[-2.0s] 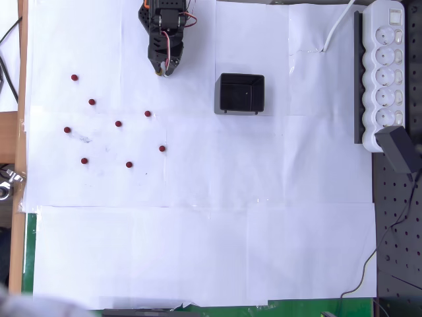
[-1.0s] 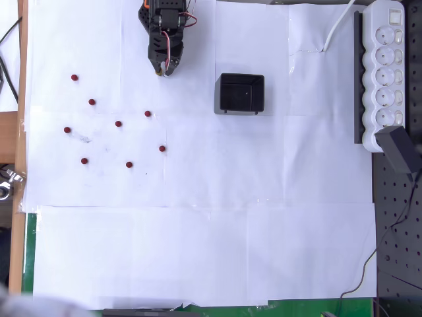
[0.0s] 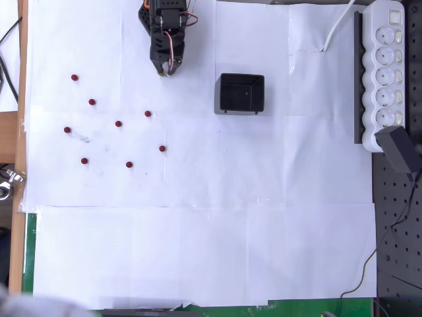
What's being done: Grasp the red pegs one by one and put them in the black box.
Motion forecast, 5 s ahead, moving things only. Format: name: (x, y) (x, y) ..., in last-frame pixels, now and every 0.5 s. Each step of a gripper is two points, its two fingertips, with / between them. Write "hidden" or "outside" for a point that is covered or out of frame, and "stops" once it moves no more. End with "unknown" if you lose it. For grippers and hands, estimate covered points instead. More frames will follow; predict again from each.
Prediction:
red peg: (75, 77) (75, 77) (75, 77) (75, 77) (75, 77) (75, 77) (75, 77) (74, 77) (74, 77) hidden (236, 98)
black robot gripper: (162, 75)/(167, 75) (135, 74)/(140, 76) (108, 73)/(113, 77) (89, 71)/(94, 78) (81, 69)/(88, 80) (76, 70)/(83, 84) (74, 72)/(80, 85) (72, 73)/(77, 83) (95, 78)/(101, 84) (153, 90)/(162, 92) (231, 96)/(241, 98)

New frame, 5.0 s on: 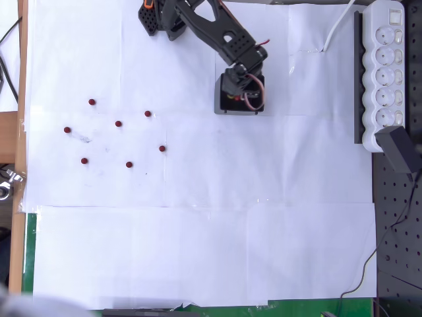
red peg: (236, 98) (232, 104) (227, 107) stops
red peg: (148, 114) (148, 114) (148, 114) (148, 114) (148, 114) (148, 114) (147, 114) (147, 115) (146, 115) (146, 113) (171, 107)
black robot gripper: (231, 96)/(241, 98) (233, 93)/(249, 94) (216, 94)/(234, 98) (158, 96)/(176, 100) (147, 104)/(164, 110) (145, 108)/(162, 113) (144, 110)/(161, 116) (142, 113)/(159, 119) (141, 114)/(155, 119) (142, 112)/(151, 115) (166, 106)/(175, 108)

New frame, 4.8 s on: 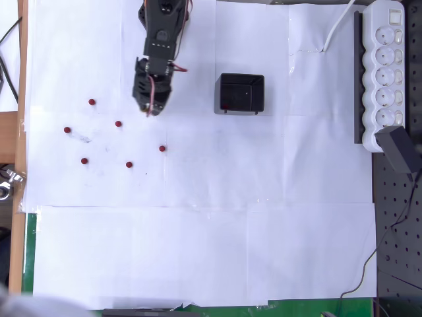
red peg: (148, 110) (204, 101) (247, 95) (241, 96) hidden (223, 104) stops
black robot gripper: (144, 110)/(153, 112) (199, 101)/(209, 102) (243, 94)/(255, 94) (226, 96)/(244, 98) (171, 98)/(189, 104) (114, 94)/(125, 103) (100, 91)/(110, 102) (94, 94)/(104, 105) (91, 97)/(99, 107) (89, 99)/(96, 106) (89, 97)/(96, 103)

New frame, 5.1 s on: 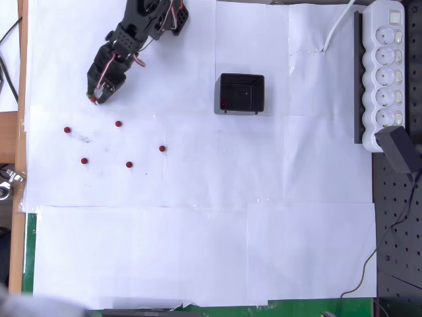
red peg: (93, 99) hidden (240, 89) (235, 95) (229, 102) (227, 104) stops
black robot gripper: (90, 96)/(97, 102) (142, 87)/(152, 90) (234, 89)/(246, 89) (209, 93)/(223, 94) (183, 97)/(200, 100) (141, 94)/(158, 98) (121, 102)/(137, 109) (120, 109)/(136, 117) (117, 116)/(133, 124) (114, 121)/(129, 129) (113, 122)/(123, 127)

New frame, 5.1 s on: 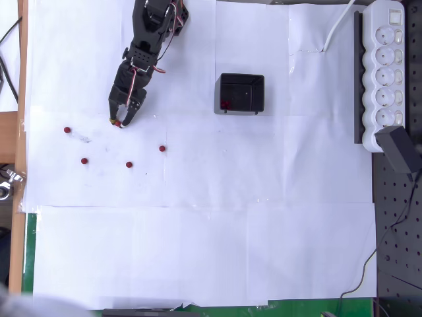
red peg: (227, 107) (227, 107) (227, 107) (227, 107) hidden hidden (233, 97) stops
red peg: (223, 104) (223, 104) (223, 104) (223, 104) hidden hidden (230, 91) stops
red peg: (227, 104) (227, 104) (227, 104) (227, 104) hidden hidden (235, 90) stops
red peg: (117, 124) (117, 124) (200, 105) (240, 97) hidden hidden (238, 96) stops
black robot gripper: (113, 122)/(121, 126) (112, 123)/(121, 125) (194, 104)/(205, 105) (234, 96)/(246, 97) (235, 97)/(250, 98) (222, 104)/(240, 105) (174, 117)/(189, 120) (154, 127)/(171, 129) (153, 134)/(174, 136) (154, 138)/(175, 140) (154, 140)/(176, 142)

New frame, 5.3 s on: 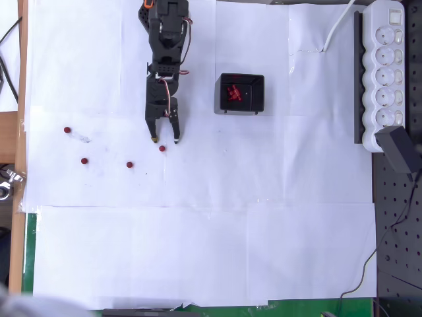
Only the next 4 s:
red peg: (162, 149) (162, 149) (162, 149) (160, 149) (159, 144) (195, 114) (225, 100) (239, 98) (236, 99)
black robot gripper: (155, 141)/(176, 143) (155, 145)/(175, 147) (154, 148)/(175, 149) (154, 149)/(166, 150) (154, 144)/(164, 146) (189, 113)/(200, 114) (219, 99)/(230, 100) (221, 99)/(235, 100) (189, 106)/(208, 107)

